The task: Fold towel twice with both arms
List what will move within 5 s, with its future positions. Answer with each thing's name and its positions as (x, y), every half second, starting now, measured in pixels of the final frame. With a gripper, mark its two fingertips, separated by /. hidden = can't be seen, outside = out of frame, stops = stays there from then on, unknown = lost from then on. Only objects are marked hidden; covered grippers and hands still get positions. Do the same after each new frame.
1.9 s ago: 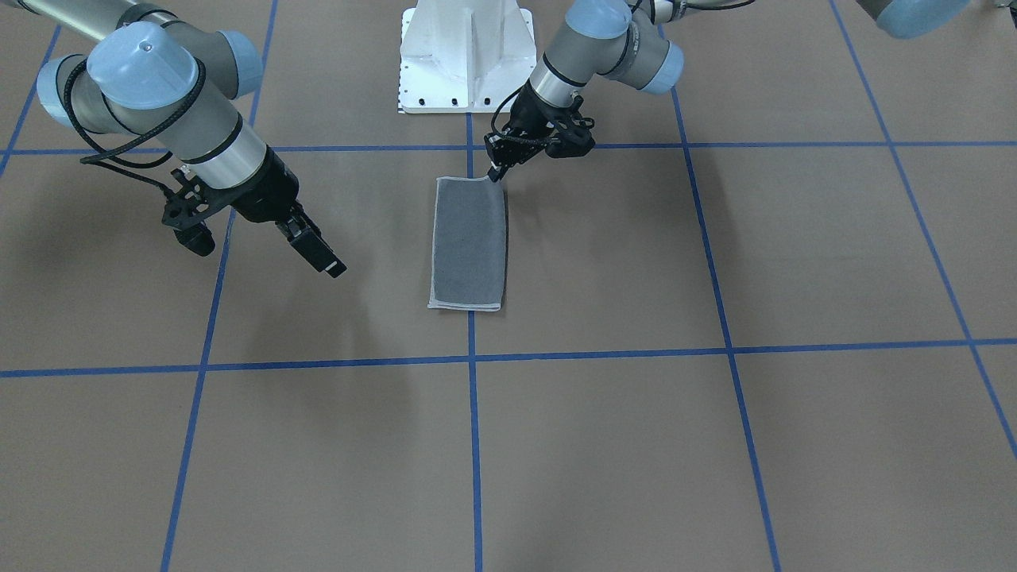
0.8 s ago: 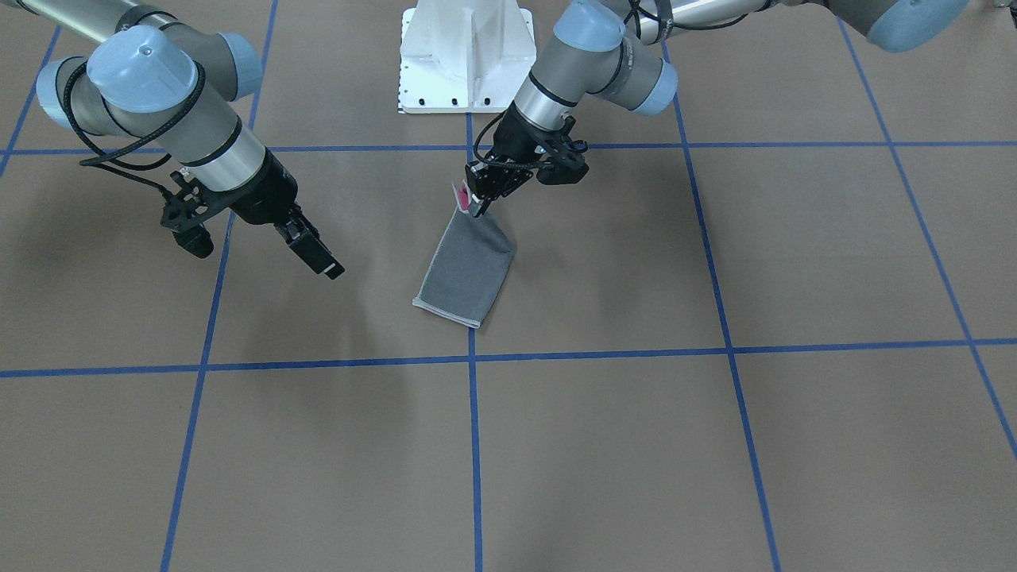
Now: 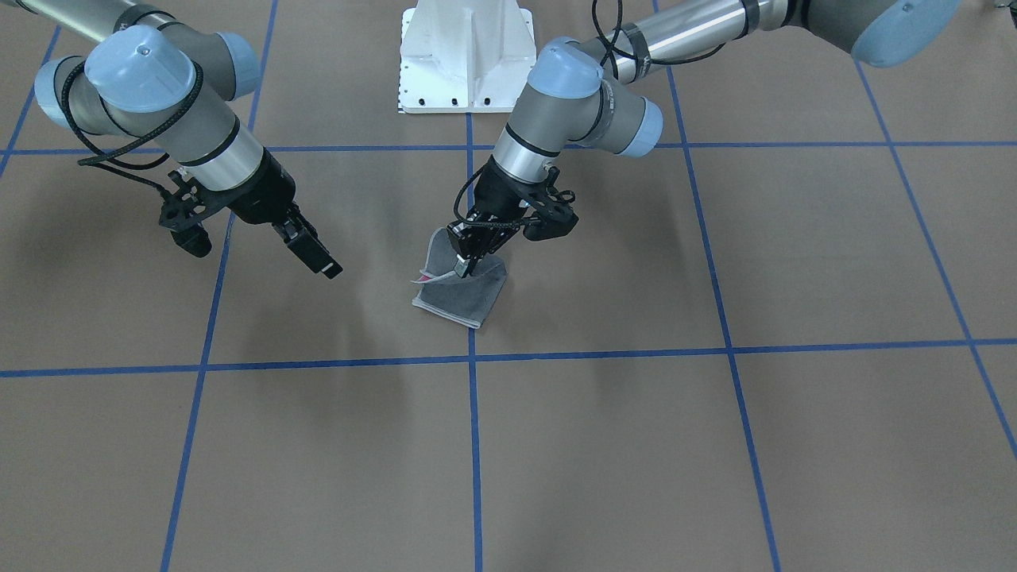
robot's left gripper: (461, 275)/(460, 275) (456, 289)/(455, 289) (465, 299)/(465, 300) (472, 307)/(471, 307) (476, 312)/(475, 312) (492, 307)/(465, 317) (496, 295)/(455, 309) (497, 294)/(457, 308) (496, 292)/(456, 307) (490, 281)/(450, 295) (493, 279)/(453, 293)

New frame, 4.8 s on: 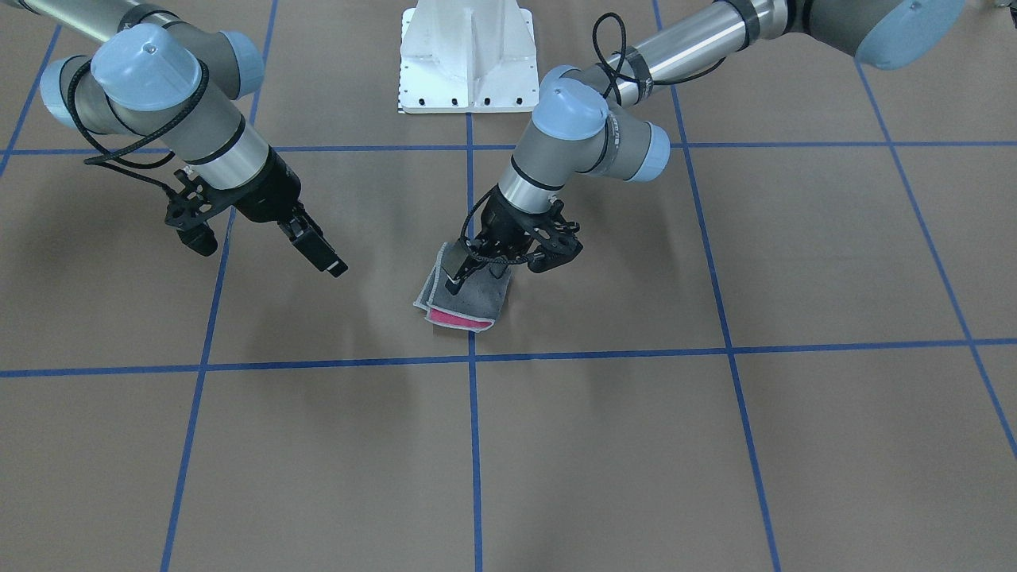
robot's left gripper: (492, 278)/(451, 292) (496, 280)/(455, 295) (501, 281)/(461, 296) (502, 281)/(462, 296) (501, 279)/(461, 294) (543, 258)/(506, 271) (577, 242)/(542, 254) stops
robot's right gripper: (342, 272)/(317, 237) (342, 272)/(318, 236) (342, 271)/(318, 236) (342, 272)/(318, 236) (340, 274)/(316, 238) (365, 300)/(339, 263) (426, 329)/(387, 299) (444, 311)/(399, 303) (442, 311)/(408, 317) (446, 317)/(414, 327) (455, 314)/(424, 325)

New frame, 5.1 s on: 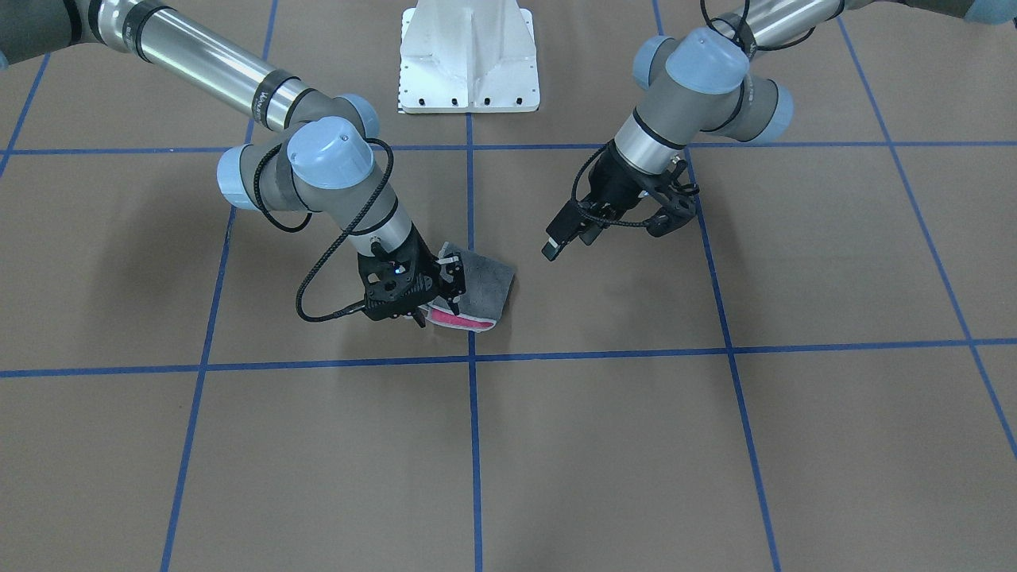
robot's right gripper: (456, 313)/(425, 325) (456, 313)/(425, 324) (450, 321)/(420, 333) (438, 328)/(431, 331) (433, 325)/(433, 325) (425, 311)/(425, 311) (416, 302)/(416, 302) (412, 297)/(412, 297) (416, 301)/(415, 301) (428, 293)/(399, 305) (451, 273)/(398, 294)

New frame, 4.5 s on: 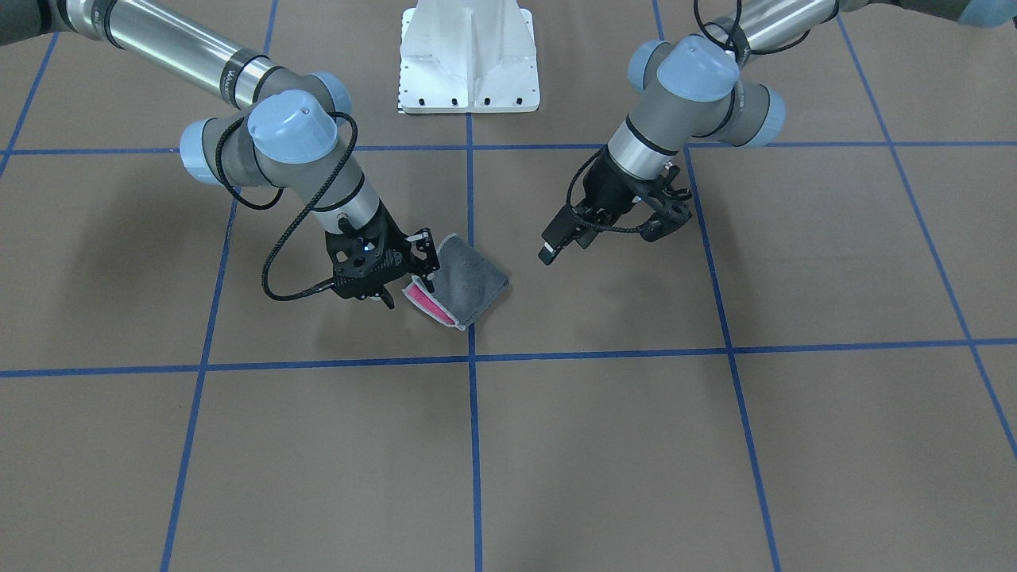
robot's right gripper: (430, 292)/(396, 305) (453, 272)/(400, 292) (455, 270)/(414, 285) (448, 274)/(419, 284) (440, 276)/(411, 287) (437, 277)/(409, 287) (421, 283)/(418, 284) (420, 284)/(420, 284) (419, 288)/(418, 288) stops

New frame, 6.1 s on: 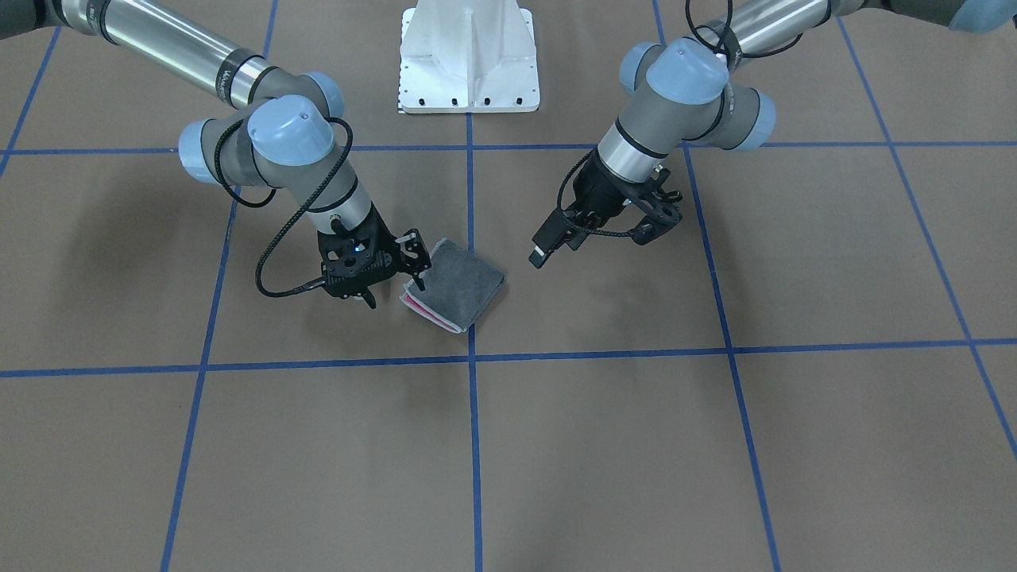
robot's left gripper: (568, 250)/(535, 265) (570, 247)/(537, 261) (660, 237)/(622, 247) (832, 218)/(780, 218) (966, 194)/(906, 188) outside/(966, 177) outside/(971, 168) outside/(971, 169) outside/(975, 172) outside outside
robot's right gripper: (421, 290)/(378, 305) (421, 282)/(367, 300) (296, 306)/(238, 314) (88, 317)/(25, 322) outside outside outside outside outside outside outside

